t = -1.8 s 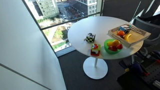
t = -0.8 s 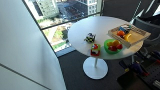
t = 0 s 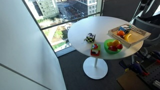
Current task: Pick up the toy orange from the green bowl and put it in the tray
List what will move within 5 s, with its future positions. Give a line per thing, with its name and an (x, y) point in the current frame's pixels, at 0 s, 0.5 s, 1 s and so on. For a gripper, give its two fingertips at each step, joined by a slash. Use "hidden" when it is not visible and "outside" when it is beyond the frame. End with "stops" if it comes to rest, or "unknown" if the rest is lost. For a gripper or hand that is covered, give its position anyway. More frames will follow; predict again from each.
gripper: (148, 6)/(142, 10) (139, 11)/(132, 16) (136, 15)/(130, 19) (136, 15)/(130, 19) (135, 21)/(129, 25) (131, 28)/(126, 33) (125, 32)/(121, 37) (122, 33)/(118, 39) (121, 35)/(117, 41) (121, 37)/(117, 42) (121, 37)/(117, 44)

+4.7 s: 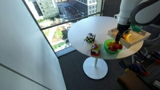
toy orange: (116, 43) (116, 43) (116, 43) (116, 43) (116, 43) (116, 43) (116, 43) (116, 43) (115, 43) (115, 42) (114, 39)
red toy strawberry: (119, 47) (119, 47) (119, 47) (119, 47) (119, 47) (119, 47) (119, 46) (119, 46) (119, 46) (119, 45) (115, 45)
gripper: (121, 37)/(117, 43) (120, 37)/(117, 43) (119, 37)/(115, 43) (119, 37)/(115, 44) (119, 38)/(115, 44) (119, 38)/(115, 44) (118, 39)/(115, 45) (117, 40)/(115, 45) (117, 40)/(114, 44) (116, 39)/(113, 43) (115, 37)/(112, 41)

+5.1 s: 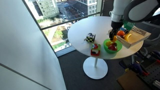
toy orange: (114, 39) (114, 36) (117, 34) (122, 30) (128, 28) (133, 27) (137, 28) (137, 29) (137, 29) (135, 31) (134, 33)
gripper: (115, 36)/(112, 40) (116, 34)/(112, 37) (119, 31)/(114, 35) (124, 28)/(119, 30) (130, 25)/(125, 27) (136, 25)/(130, 27) (140, 26)/(134, 27) (140, 28)/(135, 29) (140, 28)/(135, 29) (139, 30)/(133, 31) (137, 32)/(132, 34)

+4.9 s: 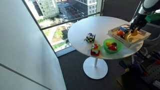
toy orange: (134, 33) (133, 35) (132, 37) (139, 36) (142, 34) stops
gripper: (137, 31)/(132, 33) (136, 33)/(131, 35) (136, 34)/(131, 36) (137, 33)/(130, 36) (137, 32)/(130, 34) (138, 28)/(130, 30) (138, 24)/(130, 26) (139, 21)/(131, 23) (143, 18)/(135, 21) (150, 16)/(141, 18) (152, 11)/(143, 14)

